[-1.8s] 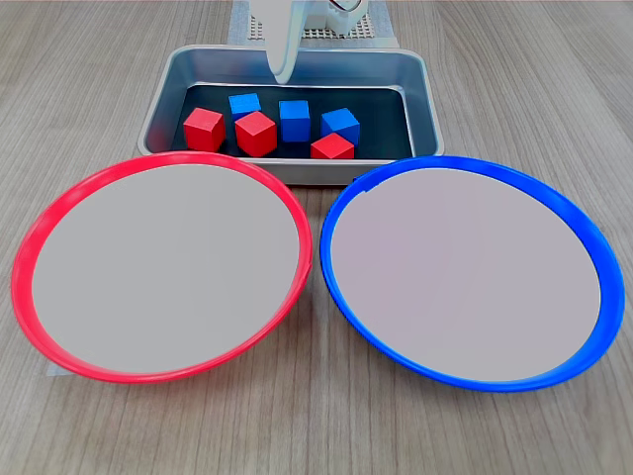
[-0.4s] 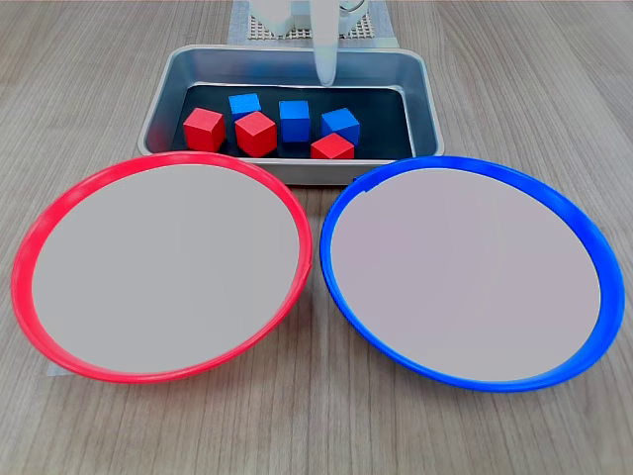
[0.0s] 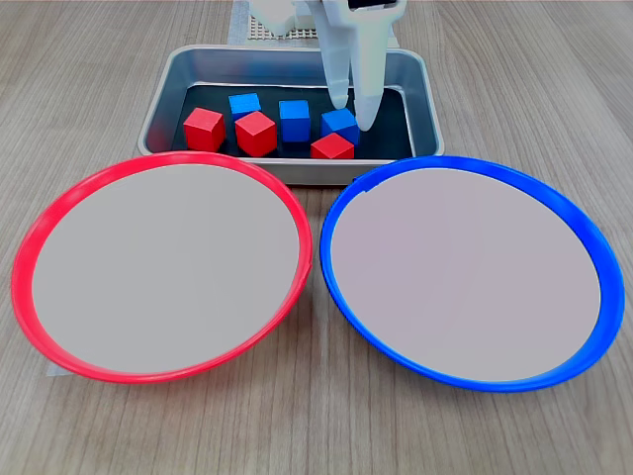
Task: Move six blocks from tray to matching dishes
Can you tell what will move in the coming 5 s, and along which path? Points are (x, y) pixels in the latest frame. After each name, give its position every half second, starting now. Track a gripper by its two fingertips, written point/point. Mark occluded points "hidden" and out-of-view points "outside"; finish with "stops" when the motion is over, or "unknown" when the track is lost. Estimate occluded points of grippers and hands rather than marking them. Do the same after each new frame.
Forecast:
blue cube: (340, 128) (336, 126) (441, 91) (436, 280) (436, 289) (436, 298) (436, 303) stops
red cube: (332, 151) (332, 151) (332, 151) (332, 151) (321, 134) (310, 116) (267, 158) (174, 289) stops
blue cube: (295, 121) (295, 121) (295, 121) (295, 121) (295, 121) (295, 121) (295, 121) (295, 121) (294, 123) (307, 113) (387, 167)
white robot gripper: (365, 130)/(339, 108) (350, 135)/(325, 111) (456, 91)/(428, 71) (527, 193)/(458, 169) (443, 164)/(394, 138) (359, 136)/(330, 108) (270, 130)/(260, 102) (173, 159)/(180, 134) (284, 111)/(282, 90) (315, 125)/(306, 97) (373, 125)/(353, 98)

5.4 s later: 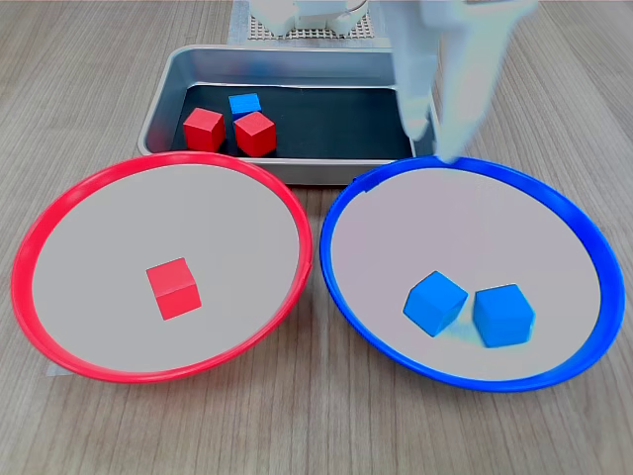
red cube: (174, 289) (174, 289) (174, 289) (174, 289) (174, 289) (174, 289) (174, 289) (174, 289) (174, 289) (174, 289) (194, 284)
blue cube: (503, 316) (483, 306) (483, 306) (483, 306) (483, 306) (482, 312) (482, 321) stops
blue cube: (245, 113) (245, 113) (245, 113) (244, 112) (287, 110) (399, 167) (457, 261) (450, 270) stops
red cube: (255, 134) (255, 134) (254, 134) (249, 136) (243, 139) (243, 139) (243, 139) (243, 139) (253, 135) (207, 118) (166, 218)
white robot gripper: (447, 161)/(415, 139) (237, 85)/(234, 75) (254, 110)/(224, 82) (262, 124)/(227, 99) (290, 126)/(265, 101) (410, 160)/(367, 127) (360, 159)/(325, 133) (224, 128)/(235, 102) (233, 149)/(250, 116) (176, 141)/(208, 105) (162, 131)/(188, 108)

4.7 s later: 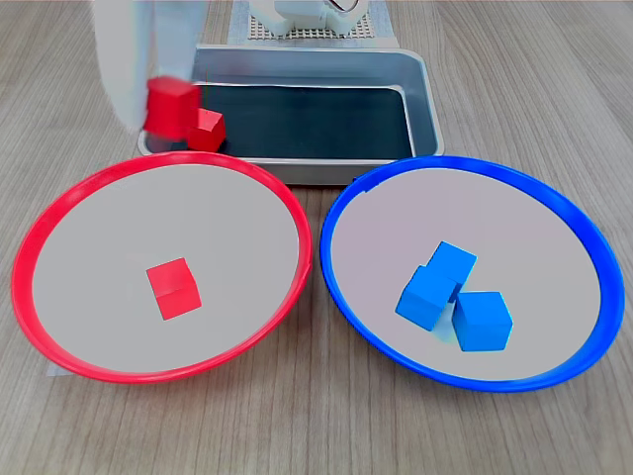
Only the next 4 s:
red cube: (174, 289) (208, 281) (208, 281) (208, 281) (206, 291) (205, 303) stops
red cube: (172, 108) (162, 291) stops
red cube: (204, 131) (204, 131) (208, 122) (212, 113) (184, 176) (148, 257) stops
white robot gripper: (133, 131)/(175, 95) (181, 132)/(196, 117) (193, 133)/(204, 110) (204, 135)/(213, 102) (215, 112)/(221, 89) (225, 82)/(228, 75) (248, 82)/(249, 76) (271, 83)/(270, 76) (295, 83)/(291, 76)

